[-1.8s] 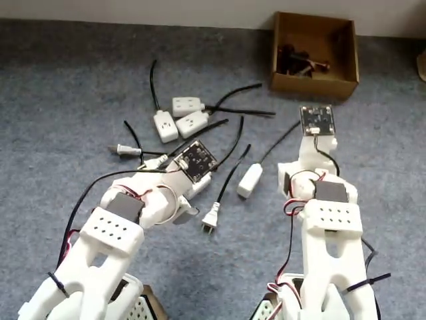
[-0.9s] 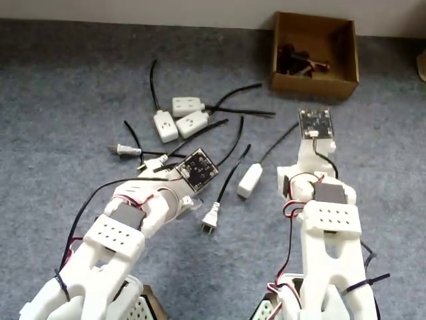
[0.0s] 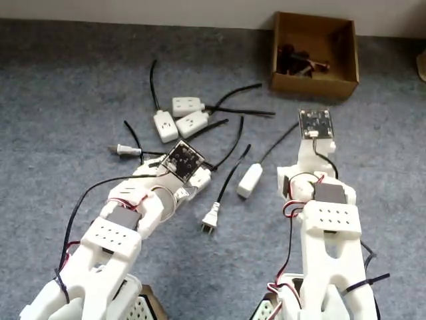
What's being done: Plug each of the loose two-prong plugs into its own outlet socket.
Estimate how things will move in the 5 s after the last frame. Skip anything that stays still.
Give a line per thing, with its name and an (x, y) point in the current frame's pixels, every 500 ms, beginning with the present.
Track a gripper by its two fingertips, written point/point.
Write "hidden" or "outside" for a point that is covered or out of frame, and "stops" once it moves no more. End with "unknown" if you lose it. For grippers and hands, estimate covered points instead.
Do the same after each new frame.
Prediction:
white outlet socket with black cord: (199, 182) (199, 182) (199, 182) (199, 182) (197, 179) (193, 174) (175, 160) (158, 146) (94, 130) (39, 129) (11, 141)
left gripper: (170, 182)/(194, 192) (172, 187)/(197, 201) (173, 191)/(198, 211) (178, 185)/(199, 204) (179, 181)/(197, 197) (179, 176)/(194, 191) (162, 163)/(178, 175) (144, 151)/(161, 159) (81, 138)/(101, 143) (29, 141)/(49, 140) (0, 153)/(21, 149)

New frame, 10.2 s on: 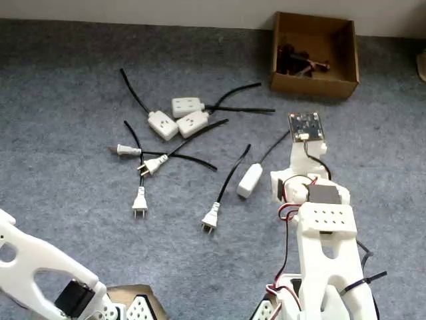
left gripper: outside outside outside (29, 146)/(73, 158) (103, 135)/(140, 161) (155, 142)/(185, 173) (183, 159)/(207, 188) (212, 176)/(229, 205) (233, 184)/(249, 212) (231, 175)/(249, 203) (236, 161)/(255, 186)
right gripper: (308, 183)/(296, 184) (308, 183)/(296, 184) (308, 183)/(296, 184) (309, 183)/(298, 184) (319, 184)/(308, 184) (328, 186)/(316, 185) (333, 187)/(321, 185) (334, 187)/(323, 185) (335, 188)/(324, 186) (343, 190)/(332, 188) (353, 194)/(342, 190)

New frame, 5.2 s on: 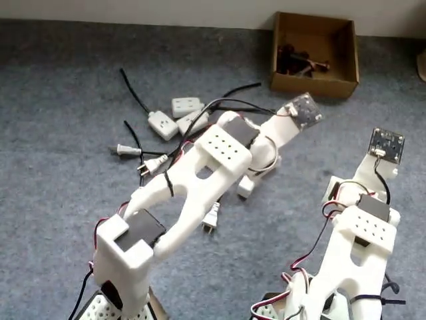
white outlet socket with black cord: (251, 179) (251, 179) (251, 179) (251, 179) (251, 179) (249, 177) (242, 168) (235, 161) stops
white two-prong plug with black cord: (212, 213) (212, 213) (212, 213) (212, 213) (212, 213) (211, 213) (207, 211) (204, 210) stops
left gripper: (241, 155)/(262, 177) (237, 155)/(258, 176) (233, 155)/(254, 176) (234, 167)/(252, 188) (234, 178)/(250, 202) (231, 175)/(248, 199) (218, 162)/(236, 184) (209, 153)/(227, 173) (213, 157)/(231, 178) (216, 159)/(235, 179) (218, 159)/(238, 177)

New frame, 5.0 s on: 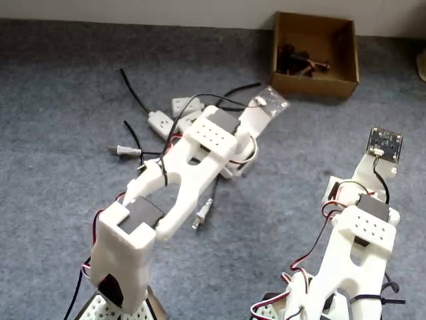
white outlet socket with black cord: (233, 162) (233, 162) (232, 162) (231, 161) (231, 162) (231, 162) (231, 162) (233, 166) (239, 176) (246, 186) (251, 193)
left gripper: (218, 159)/(238, 177) (219, 160)/(241, 178) (219, 160)/(240, 177) (218, 159)/(237, 175) (217, 160)/(235, 177) (217, 163)/(233, 180) (217, 165)/(231, 181) (219, 169)/(231, 185) (226, 177)/(237, 192) (234, 185)/(244, 200) (236, 195)/(244, 212)

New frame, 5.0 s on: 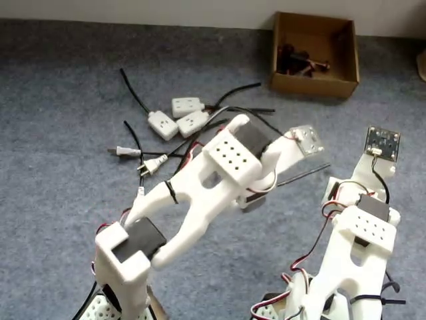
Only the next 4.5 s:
white outlet socket with black cord: (251, 193) (241, 193) (241, 193) (237, 195) (226, 190) (216, 193) (219, 191) (224, 189) (227, 188) (229, 189)
left gripper: (236, 195)/(244, 212) (231, 197)/(239, 213) (228, 196)/(236, 211) (224, 198)/(232, 213) (211, 194)/(220, 209) (200, 198)/(210, 214) (203, 197)/(213, 212) (208, 195)/(219, 210) (211, 197)/(223, 212) (212, 198)/(224, 218)

